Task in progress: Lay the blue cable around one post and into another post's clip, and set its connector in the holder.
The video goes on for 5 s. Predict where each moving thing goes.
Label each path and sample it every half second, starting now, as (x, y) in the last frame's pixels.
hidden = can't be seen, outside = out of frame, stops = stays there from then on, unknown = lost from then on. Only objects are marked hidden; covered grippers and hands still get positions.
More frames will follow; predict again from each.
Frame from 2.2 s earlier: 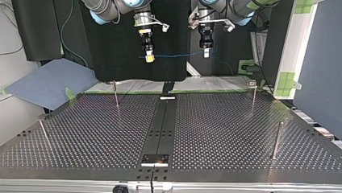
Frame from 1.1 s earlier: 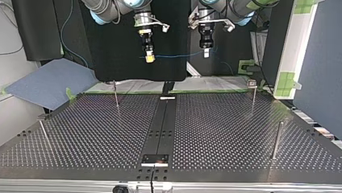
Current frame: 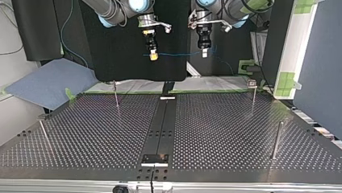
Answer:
blue cable: (193, 54) (193, 54) (192, 62) (194, 73) (203, 82) (219, 90) (235, 95) (246, 102) (259, 114) (268, 126) (270, 132)
robot's left gripper: (204, 56) (204, 56) (205, 66) (210, 77) (224, 87) (246, 92) (271, 95) (283, 107) (312, 124) (330, 142) (337, 146)
robot's right gripper: (154, 56) (154, 56) (146, 61) (146, 78) (143, 87) (153, 97) (178, 96) (183, 104) (188, 112) (193, 120) (197, 129)

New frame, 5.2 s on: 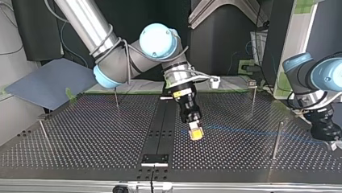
blue cable: (270, 134) (265, 136) (256, 140) (249, 142) (244, 141) (240, 140) (240, 139) (238, 138) (234, 137) (227, 136) (220, 131)
robot's left gripper: (332, 148) (323, 150) (307, 150) (293, 146) (286, 144) (281, 139) (277, 135) (277, 132) (280, 130) (270, 126) (268, 125)
robot's right gripper: (196, 132) (193, 137) (185, 142) (180, 141) (176, 132) (175, 127) (175, 126) (171, 120) (159, 116) (143, 113) (130, 105)

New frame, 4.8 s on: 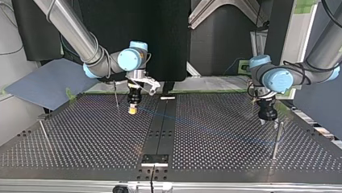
blue cable: (223, 133) (216, 128) (212, 123) (207, 119) (205, 109) (205, 103) (204, 103) (204, 101) (204, 96) stops
robot's left gripper: (269, 125) (266, 125) (266, 125) (267, 125) (267, 125) (267, 124) (267, 124) (267, 124) (266, 124) (265, 124) (262, 124)
robot's right gripper: (134, 109) (120, 102) (102, 94) (87, 79) (88, 65) (90, 50) (92, 49) (95, 48) (93, 47) (91, 54) (82, 71)

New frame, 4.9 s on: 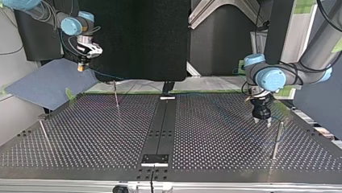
blue cable: (204, 96) (202, 96) (203, 97) (203, 96) (202, 96) (202, 96) (202, 96) (202, 97) (202, 99) (203, 101) (203, 104)
robot's left gripper: (263, 124) (262, 124) (262, 123) (262, 122) (263, 118) (265, 118) (267, 114) (262, 109) (261, 108) (269, 110) (272, 100)
robot's right gripper: (83, 68) (79, 79) (86, 79) (84, 75) stops

